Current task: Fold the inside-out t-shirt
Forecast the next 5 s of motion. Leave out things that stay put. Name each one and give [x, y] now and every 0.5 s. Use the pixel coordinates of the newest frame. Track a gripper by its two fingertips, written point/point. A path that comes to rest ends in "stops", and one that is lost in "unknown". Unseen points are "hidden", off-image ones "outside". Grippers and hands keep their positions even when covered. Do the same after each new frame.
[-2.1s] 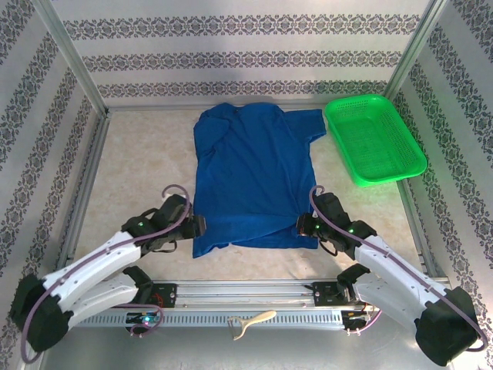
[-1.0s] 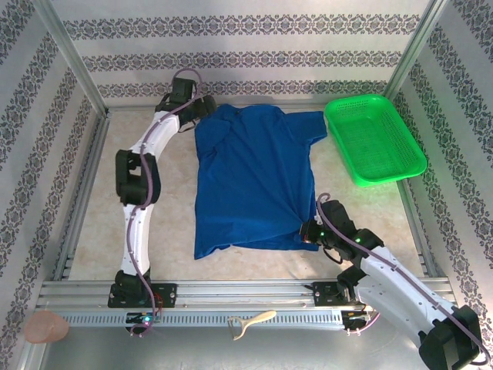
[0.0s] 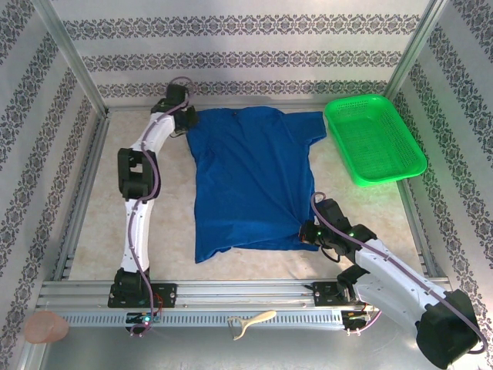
blue t-shirt: [254, 179] [248, 181] [246, 182] stops
robot's left gripper: [190, 123]/[190, 122] [152, 133]/[169, 122] [183, 109]/[205, 108] [184, 132]/[188, 133] [175, 131]/[175, 131] [151, 170]/[159, 165] [145, 142]/[166, 131] [236, 210]/[256, 225] [257, 202]/[275, 217] [263, 186]/[263, 186] [262, 192]/[262, 192]
robot's right gripper: [302, 232]/[303, 232] [302, 231]/[302, 231] [300, 229]/[300, 229] [300, 228]/[300, 229] [300, 228]/[300, 228] [300, 227]/[300, 227] [298, 222]/[299, 222] [298, 209]/[298, 209] [300, 205]/[300, 205] [298, 209]/[305, 210] [273, 236]/[273, 236]

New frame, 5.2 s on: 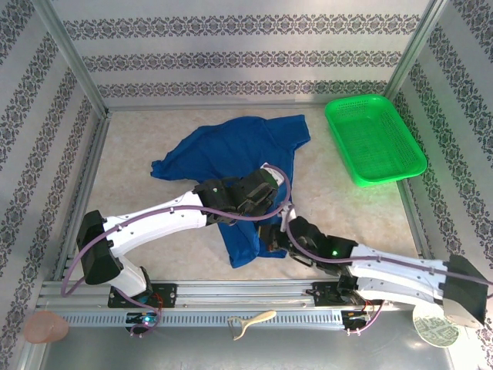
blue t-shirt: [243, 181] [246, 182] [249, 183] [253, 186] [261, 189] [273, 191] [277, 194] [285, 191] [287, 191] [290, 194] [277, 190]
robot's left gripper: [260, 194]/[261, 194] [262, 190]/[262, 191] [263, 188]/[263, 189] [261, 187]/[262, 188] [316, 188]/[316, 189] [318, 184]/[318, 184] [301, 196]/[301, 196] [315, 201]/[315, 202] [315, 198]/[315, 198] [313, 196]/[313, 196] [268, 140]/[268, 140]
robot's right gripper: [259, 228]/[260, 228] [250, 214]/[250, 214] [252, 209]/[252, 209] [262, 191]/[262, 191] [247, 184]/[247, 184] [242, 167]/[258, 177] [253, 169]/[274, 180] [273, 172]/[294, 184] [275, 176]/[294, 187] [282, 190]/[284, 191] [275, 193]/[275, 193]

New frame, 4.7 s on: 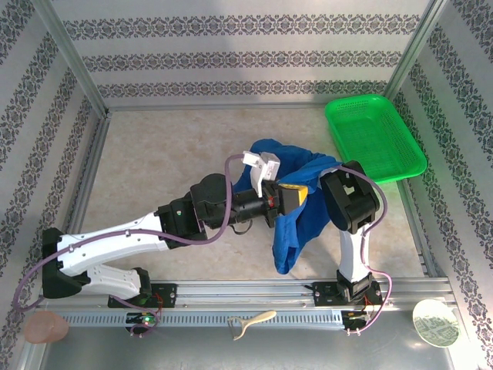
blue t-shirt: [291, 196] [268, 186] [251, 171] [259, 144] [266, 144] [272, 144] [282, 147] [262, 156] [281, 159] [276, 160] [264, 164]
robot's left gripper: [307, 189]/[307, 189] [224, 106]/[224, 106] [206, 138]/[206, 137] [198, 146]/[213, 135] [199, 137]/[218, 129] [202, 145]/[221, 136] [202, 172]/[220, 162] [236, 172]/[246, 170] [201, 181]/[209, 177] [251, 180]/[270, 178] [210, 177]/[217, 173]
robot's right gripper: [281, 190]/[282, 190] [263, 202]/[264, 202] [253, 169]/[254, 169] [254, 128]/[254, 128] [238, 149]/[238, 149] [243, 127]/[243, 127] [266, 120]/[266, 120] [262, 127]/[262, 127] [278, 120]/[278, 120] [271, 130]/[271, 130] [275, 126]/[275, 126]

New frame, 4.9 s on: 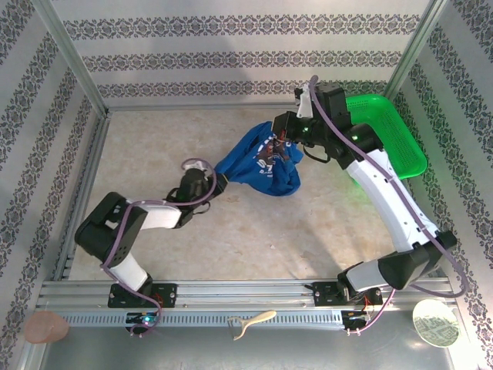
blue t-shirt: [265, 160] [261, 182] [262, 179] [255, 162] [231, 151] [242, 156] [249, 166] [254, 174] [255, 177] [256, 177] [249, 179]
robot's left gripper: [224, 180]/[225, 179] [199, 162]/[215, 155] [243, 176]/[260, 174] [236, 117]/[237, 116] [238, 118]/[238, 118] [238, 123]/[238, 123] [209, 118]/[216, 112] [219, 132]/[233, 129] [244, 164]/[262, 162] [244, 156]/[261, 155] [258, 157]/[258, 157]
robot's right gripper: [275, 124]/[275, 124] [268, 143]/[268, 143] [270, 149]/[270, 149] [288, 173]/[294, 173] [264, 152]/[284, 149] [260, 138]/[260, 138] [263, 120]/[263, 120] [262, 116]/[262, 116] [266, 115]/[266, 115] [271, 115]/[271, 115] [284, 119]/[284, 119]

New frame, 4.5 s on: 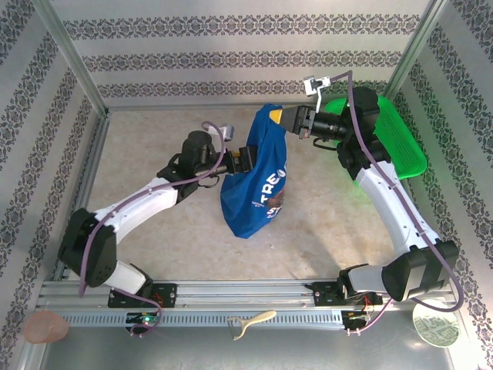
blue t-shirt: [256, 177] [249, 179] [241, 181] [234, 183] [231, 178] [230, 179] [233, 181] [235, 180] [237, 179] [235, 179] [230, 177]
robot's left gripper: [244, 156]/[262, 155] [257, 157]/[257, 157] [239, 133]/[239, 133] [243, 141]/[243, 141] [244, 135]/[244, 135] [214, 136]/[214, 136] [205, 145]/[217, 138] [216, 139]/[235, 137] [227, 132]/[245, 142] [253, 143]/[253, 143] [229, 118]/[230, 118]
robot's right gripper: [271, 115]/[271, 115] [285, 119]/[285, 119] [283, 152]/[296, 159] [261, 156]/[283, 150] [239, 159]/[243, 158] [248, 139]/[248, 139] [258, 130]/[258, 130] [257, 133]/[257, 133] [256, 133]/[256, 133] [263, 125]/[263, 125] [279, 134]/[291, 140]

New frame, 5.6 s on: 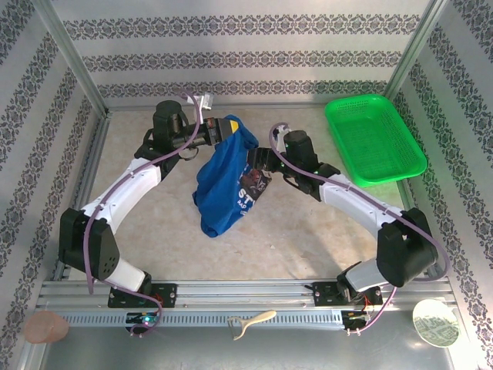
blue t-shirt: [230, 178] [231, 182] [233, 184] [235, 181] [237, 182] [238, 184] [239, 184] [238, 183] [236, 180] [238, 170] [240, 162]
robot's left gripper: [237, 125]/[237, 125] [243, 134]/[243, 134] [252, 138]/[252, 138] [217, 131]/[217, 131] [229, 157]/[236, 155] [216, 135]/[228, 136] [238, 147]/[246, 149] [249, 144]/[250, 144] [248, 128]/[248, 128] [243, 106]/[243, 106] [242, 117]/[242, 117]
robot's right gripper: [251, 153]/[269, 154] [250, 145]/[267, 143] [237, 143]/[250, 144] [258, 142]/[258, 142] [250, 145]/[250, 145] [259, 140]/[259, 140] [257, 139]/[257, 139] [255, 140]/[255, 140] [247, 165]/[258, 165] [269, 148]/[271, 149] [270, 154]/[286, 154]

